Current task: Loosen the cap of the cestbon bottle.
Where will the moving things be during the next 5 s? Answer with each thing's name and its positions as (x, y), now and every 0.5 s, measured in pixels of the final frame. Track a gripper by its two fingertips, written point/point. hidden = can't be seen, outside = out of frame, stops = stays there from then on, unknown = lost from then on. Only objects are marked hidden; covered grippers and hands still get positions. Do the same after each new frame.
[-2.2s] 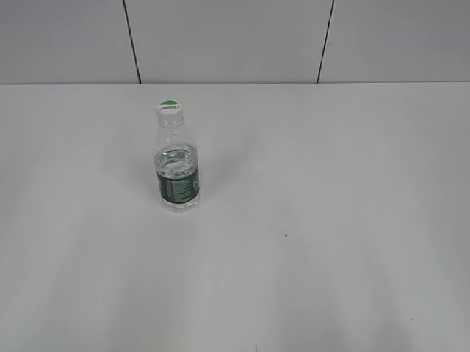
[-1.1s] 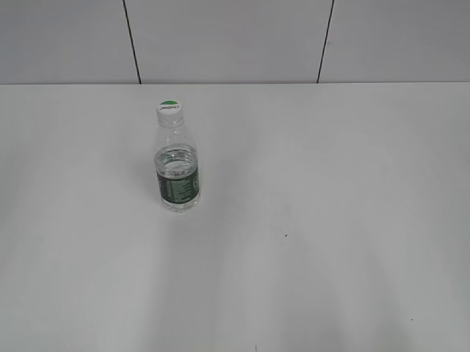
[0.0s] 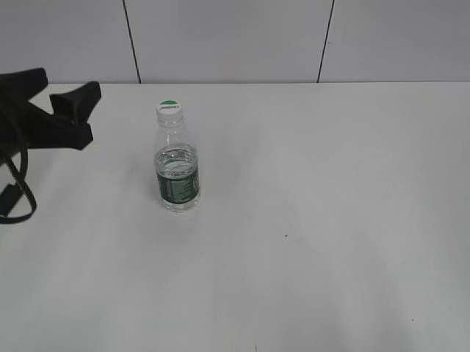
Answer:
clear water bottle with green label: (176, 164) (176, 164) (176, 164) (176, 164) (176, 164) (176, 164) (175, 162) (173, 157) (183, 164) (210, 184) (234, 196)
white and green bottle cap: (170, 111) (170, 111) (170, 111) (170, 111) (170, 111) (169, 111) (168, 109) (163, 104) (175, 110) (207, 128) (234, 142)
robot's left gripper: (57, 78)/(93, 89) (114, 169)/(141, 185) (139, 178)/(166, 196) (157, 162)/(182, 180) (177, 168)/(201, 185) (180, 166)/(204, 182) (181, 160)/(204, 174) (187, 158)/(204, 169) (201, 168)/(215, 183) (227, 183)/(238, 204) (251, 197)/(261, 218)

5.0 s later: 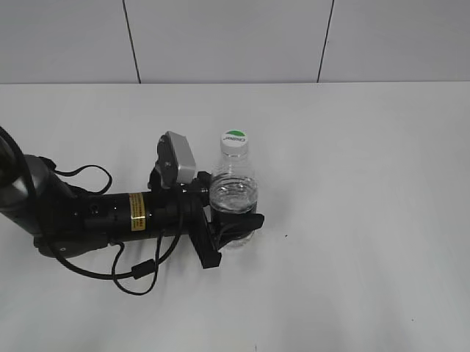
robot's right gripper: outside outside outside outside outside (420, 49)/(465, 51) (273, 81)/(316, 74) (227, 126)/(267, 116) (215, 147)/(255, 133) (221, 145)/(255, 133) (221, 150)/(255, 137)

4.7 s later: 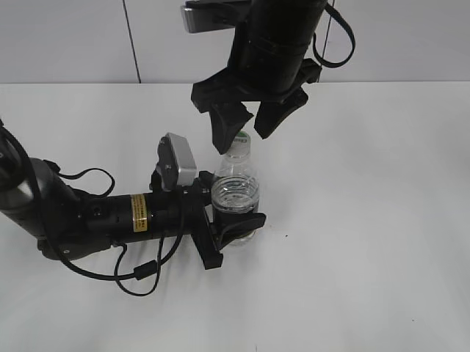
clear water bottle with green label: (235, 195) (235, 195) (236, 194) (236, 194) (239, 186) (238, 186) (236, 188) (235, 187) (234, 186) (234, 186) (232, 182)
white and green bottle cap: (236, 143) (237, 144) (238, 144) (238, 141) (243, 129) (274, 106) (312, 81) (354, 136) (362, 188) (359, 202) (358, 202)
robot's left gripper: (252, 195)/(262, 216) (252, 195)/(262, 216) (252, 195)/(262, 216) (252, 195)/(262, 216) (254, 189)/(264, 210) (252, 194)/(262, 215) (251, 193)/(261, 214) (249, 190)/(260, 210) (249, 189)/(260, 208) (249, 189)/(260, 208) (245, 185)/(258, 204)
robot's right gripper: (221, 145)/(255, 133) (222, 150)/(255, 138) (228, 150)/(244, 140) (238, 155)/(233, 136) (246, 141)/(232, 123) (247, 129)/(231, 110) (287, 88)/(300, 73) (338, 141)/(355, 135) (349, 197)/(365, 191) (343, 206)/(368, 197) (345, 214)/(376, 203)

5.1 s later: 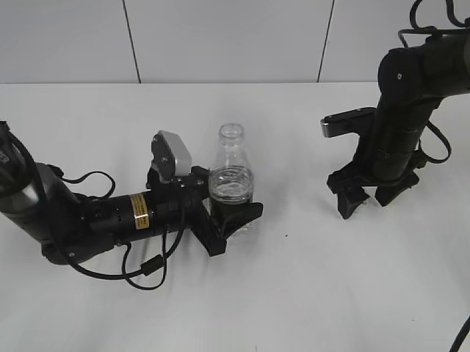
robot's left gripper: (244, 186)/(258, 205) (242, 181)/(259, 205) (245, 152)/(264, 175) (248, 99)/(267, 116) (188, 18)/(219, 20) (34, 49)/(74, 50) outside/(37, 119) outside/(37, 120) outside/(18, 114) outside outside
robot's right gripper: (345, 215)/(376, 203) (346, 216)/(377, 203) (349, 188)/(381, 175) (360, 169)/(393, 155) (364, 177)/(399, 163) (368, 187)/(403, 174) (364, 179)/(403, 171) (428, 171)/outside (436, 173)/outside (446, 152)/outside outside

